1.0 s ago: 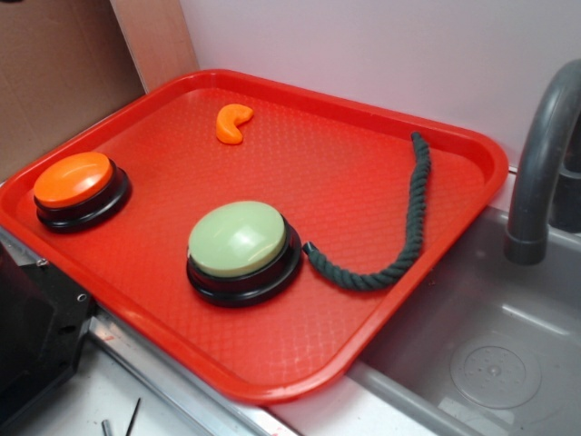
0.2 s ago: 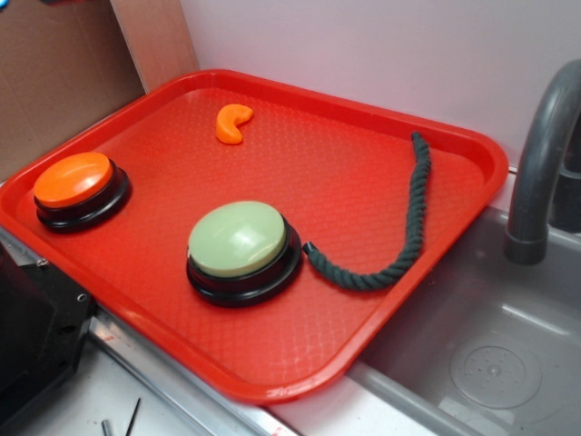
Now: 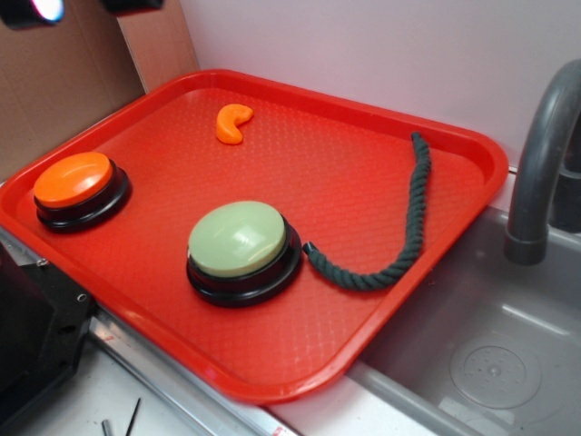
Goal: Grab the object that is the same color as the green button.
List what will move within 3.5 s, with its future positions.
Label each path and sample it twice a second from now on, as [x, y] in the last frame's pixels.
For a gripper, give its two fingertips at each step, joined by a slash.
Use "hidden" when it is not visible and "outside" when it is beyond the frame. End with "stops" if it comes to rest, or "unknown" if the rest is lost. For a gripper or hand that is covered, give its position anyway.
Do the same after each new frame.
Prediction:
dark green rope: [412, 245] [412, 245] [412, 245] [412, 245] [413, 245] [395, 248] [292, 163] [111, 90]
robot's right gripper: [65, 31]/[146, 19] [247, 92]/[333, 83] [344, 157]/[426, 151] [376, 204]/[456, 205] [417, 208]/[467, 211] [408, 202]/[434, 208] [287, 83]/[310, 86] outside

